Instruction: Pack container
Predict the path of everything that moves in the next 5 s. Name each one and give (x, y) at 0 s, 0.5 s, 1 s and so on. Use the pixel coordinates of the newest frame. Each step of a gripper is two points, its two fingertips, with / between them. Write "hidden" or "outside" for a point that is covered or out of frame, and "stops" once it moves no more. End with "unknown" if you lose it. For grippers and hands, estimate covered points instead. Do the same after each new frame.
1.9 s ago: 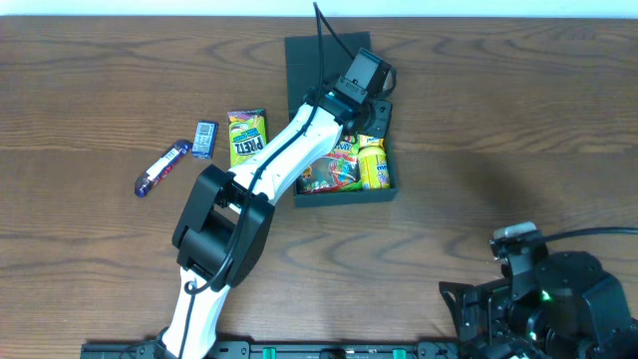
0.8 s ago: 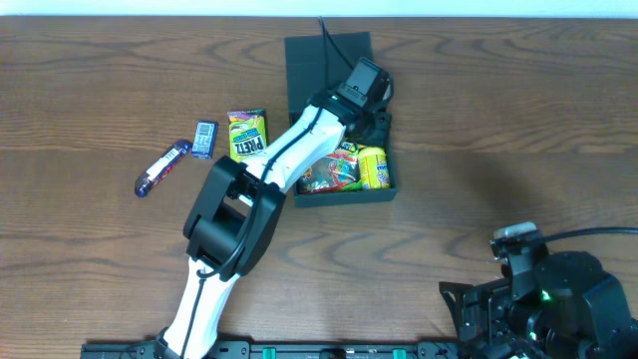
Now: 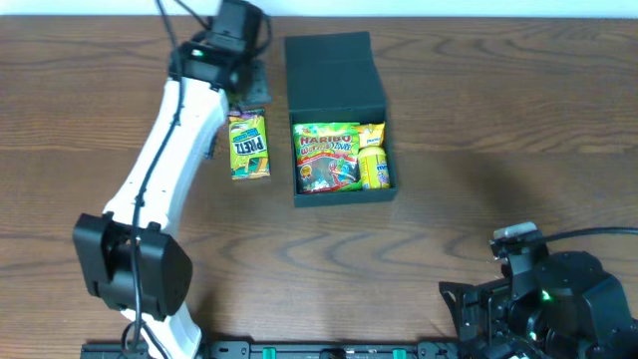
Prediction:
green Pretz snack box: (248, 144) (248, 144) (248, 144) (248, 144) (249, 141) (255, 130) (262, 119) (291, 117) (322, 137) (321, 157) (319, 158)
left gripper: (239, 103)/(262, 103) (229, 133)/(258, 133) (230, 143)/(264, 143) (231, 153)/(270, 153) (233, 159)/(275, 159) (238, 148)/(279, 149) (243, 137)/(283, 139) (272, 138)/(311, 142) (306, 158)/(345, 164) (304, 175)/(345, 178) (304, 168)/(346, 172)

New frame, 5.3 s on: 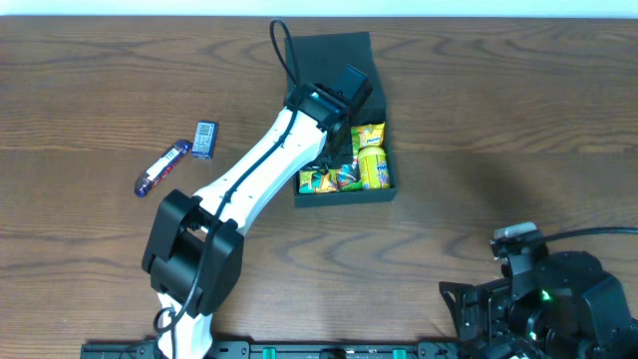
dark blue candy bar: (162, 168) (162, 168) (162, 168) (162, 168) (162, 168) (162, 168) (162, 168) (162, 168) (162, 168) (162, 167) (161, 153)
left gripper: (304, 164)/(347, 168) (306, 171)/(342, 175) (309, 174)/(339, 178) (275, 167)/(303, 172) (216, 158)/(242, 165) (158, 149)/(182, 158) (142, 156)/(165, 167) (149, 166)/(172, 177) (152, 170)/(172, 180) (153, 171)/(169, 179) (152, 160)/(167, 164)

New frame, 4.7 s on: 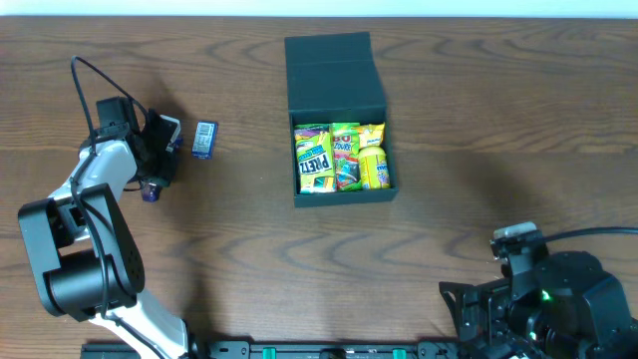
dark blue candy bar: (162, 167) (160, 143) (217, 107) (308, 123) (346, 140) (352, 149) (348, 156) stops
left gripper: (154, 172)/(167, 178) (151, 152)/(167, 154) (210, 116)/(226, 116) (300, 131)/(317, 133) (337, 149)/(355, 152) (344, 158)/(361, 160) (340, 161)/(360, 163) (333, 155)/(353, 158) (264, 125)/(285, 127) (212, 128)/(234, 129) (194, 141)/(222, 143)

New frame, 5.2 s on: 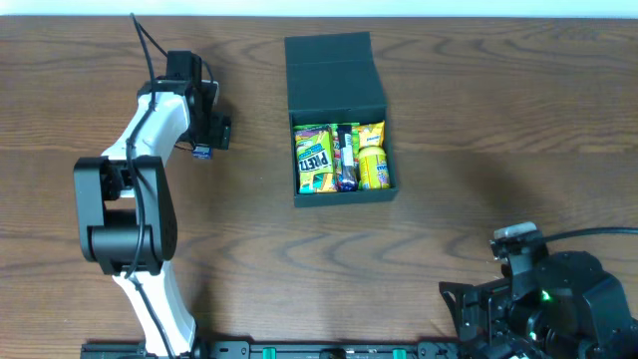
small blue pack with barcode: (204, 139) (206, 139) (207, 140) (221, 132) (276, 117) (336, 135) (355, 138) (374, 141) stops
left gripper: (194, 146)/(224, 148) (195, 146)/(222, 148) (196, 146)/(220, 148) (210, 135)/(233, 138) (265, 121)/(287, 125) (326, 137)/(345, 146) (347, 135)/(359, 149) (367, 134)/(373, 152) (364, 128)/(372, 152) (355, 118)/(361, 139) (337, 111)/(342, 127)

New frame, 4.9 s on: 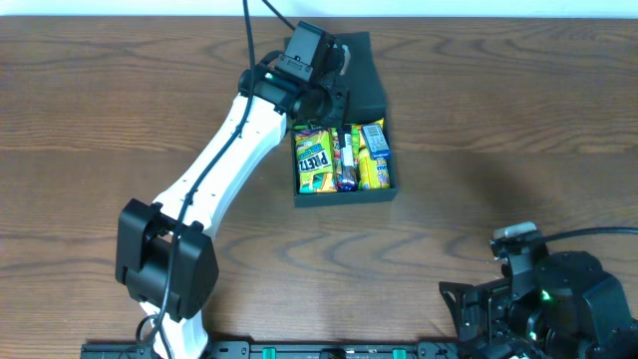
small blue pack with barcode: (376, 141) (376, 141) hidden hidden hidden (351, 134) stops
left gripper: (333, 107)/(337, 125) (362, 139)/(378, 146) (372, 151)/(393, 160) (366, 153)/(386, 161) (349, 150)/(369, 156) (341, 124)/(361, 130) (262, 65)/(263, 77) (245, 73)/(246, 82) (249, 71)/(250, 80) (257, 68)/(257, 75) (265, 68)/(265, 73)
right gripper: (440, 283)/(442, 289) (440, 283)/(442, 289) (440, 283)/(442, 289) (440, 283)/(442, 289) (440, 283)/(442, 289) (440, 283)/(442, 289) (440, 283)/(442, 289) (438, 278)/(440, 284) (426, 236)/(428, 243) (400, 130)/(401, 137) (410, 67)/(410, 73)

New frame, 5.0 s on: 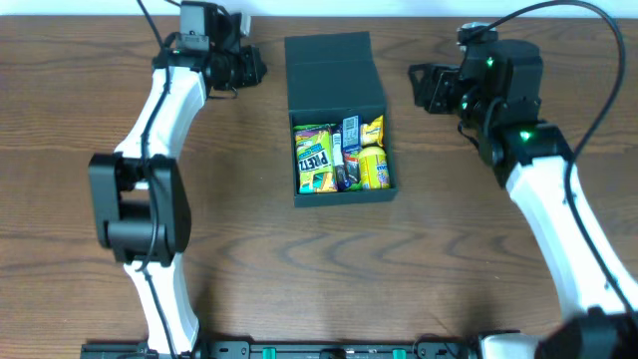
dark green box with hinged lid: (339, 120) (339, 120) (339, 120) (339, 120) (339, 114) (338, 103) (339, 103) (340, 121) (342, 156) stops
left gripper: (265, 68)/(265, 73) (278, 61)/(278, 66) (282, 81)/(281, 86) (287, 90)/(285, 95) (289, 84)/(287, 89) (287, 64)/(286, 69) (288, 45)/(287, 50) (287, 36)/(287, 41) (281, 46)/(281, 50) (267, 72)/(266, 77) (254, 128)/(253, 134)
right gripper: (410, 67)/(410, 73) (416, 71)/(416, 77) (395, 81)/(397, 86) (384, 90)/(386, 95) (385, 81)/(387, 87) (384, 63)/(384, 72) (386, 72)/(386, 80) (380, 81)/(380, 88) (370, 87)/(370, 91) (386, 67)/(387, 72) (375, 123)/(376, 128)

